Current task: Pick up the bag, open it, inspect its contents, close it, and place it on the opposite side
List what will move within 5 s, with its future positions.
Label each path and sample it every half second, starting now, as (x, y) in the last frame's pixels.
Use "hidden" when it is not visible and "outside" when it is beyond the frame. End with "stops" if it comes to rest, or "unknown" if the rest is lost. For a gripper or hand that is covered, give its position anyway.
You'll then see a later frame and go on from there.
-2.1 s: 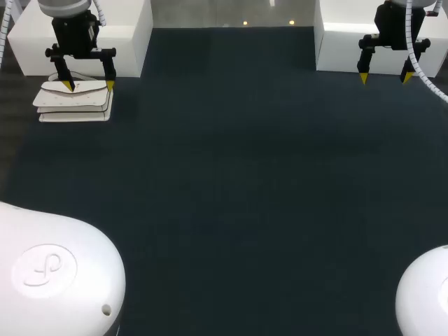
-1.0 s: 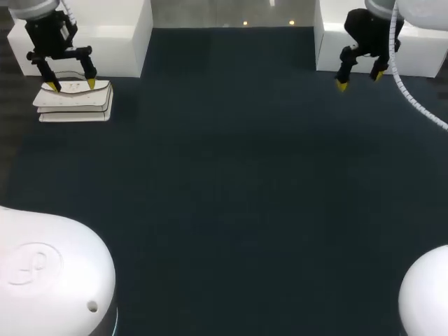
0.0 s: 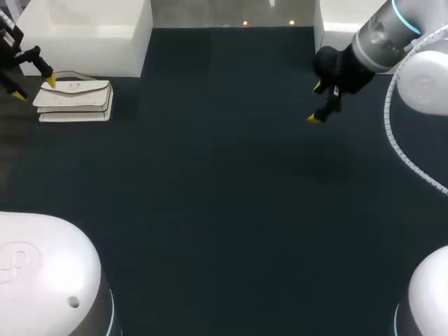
white handbag: (74, 99) (74, 99) (74, 99) (74, 99) (74, 99) (74, 99) (74, 99) (74, 99) (76, 99) (88, 107) (97, 111)
robot's left gripper: (37, 88) (31, 91) (35, 92) (28, 94) (21, 95) (21, 92) (28, 92) (36, 91) (40, 91) (53, 98) (64, 101)
robot's right gripper: (317, 103) (309, 111) (301, 113) (284, 112) stops

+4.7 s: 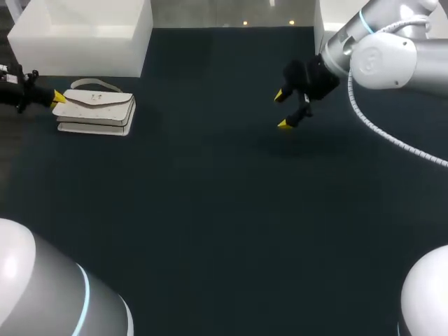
white handbag: (95, 111) (98, 111) (106, 112) (132, 112) (152, 115) (172, 118) (186, 120) (189, 120) (192, 120) (192, 120) (197, 120)
robot's left gripper: (60, 100) (64, 101) (71, 100) (100, 104) (127, 112) (143, 111) (152, 115) (156, 115) (152, 116) (153, 116) (158, 116)

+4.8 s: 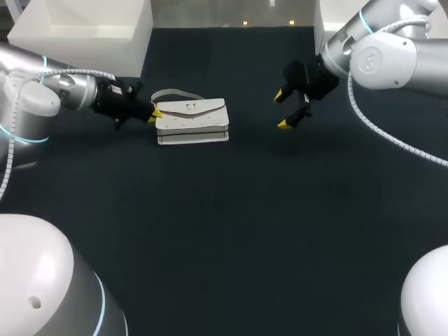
white handbag: (192, 120) (204, 120) (216, 121) (226, 121) stops
robot's left gripper: (157, 115) (166, 118) (185, 116) (192, 114) (189, 107) (169, 96) (160, 90) (163, 82) (163, 76) (170, 73) (179, 71)
robot's right gripper: (282, 111) (282, 111) (282, 111) (282, 111) (282, 111) (275, 98) (268, 93) (266, 94) (264, 94) (252, 100) (252, 111)

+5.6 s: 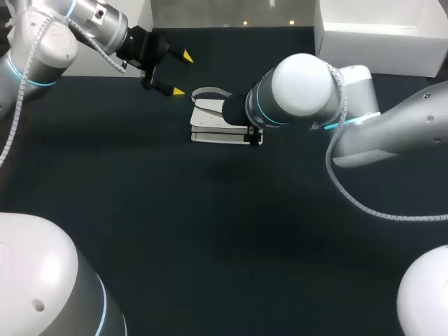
robot's left gripper: (183, 75) (192, 82) (194, 83) (195, 83) (198, 85) (204, 95) (207, 97) (207, 96) (210, 101) (211, 107) (212, 108)

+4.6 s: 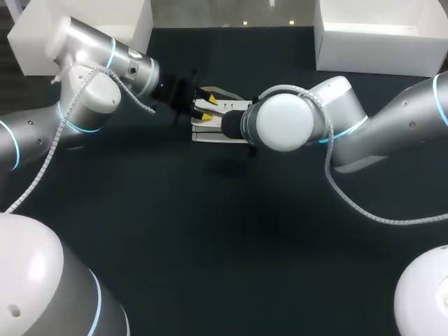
robot's left gripper: (211, 108) (213, 108) (214, 109) (216, 107) (216, 96) (214, 86) (213, 86) (217, 91) (217, 93) (217, 94) (218, 89)

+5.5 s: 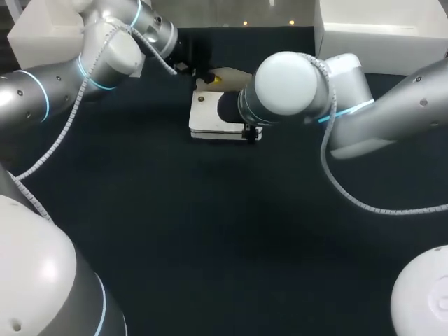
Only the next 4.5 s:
white handbag: (226, 107) (223, 99) (221, 99) (221, 99) (222, 98) (223, 96) (224, 96) stops
robot's left gripper: (217, 77) (214, 63) (211, 62) (211, 62) stops
robot's right gripper: (247, 113) (248, 98) (246, 84) (244, 79) (245, 78) (243, 81) (242, 89) (242, 90) (242, 95) (242, 99)

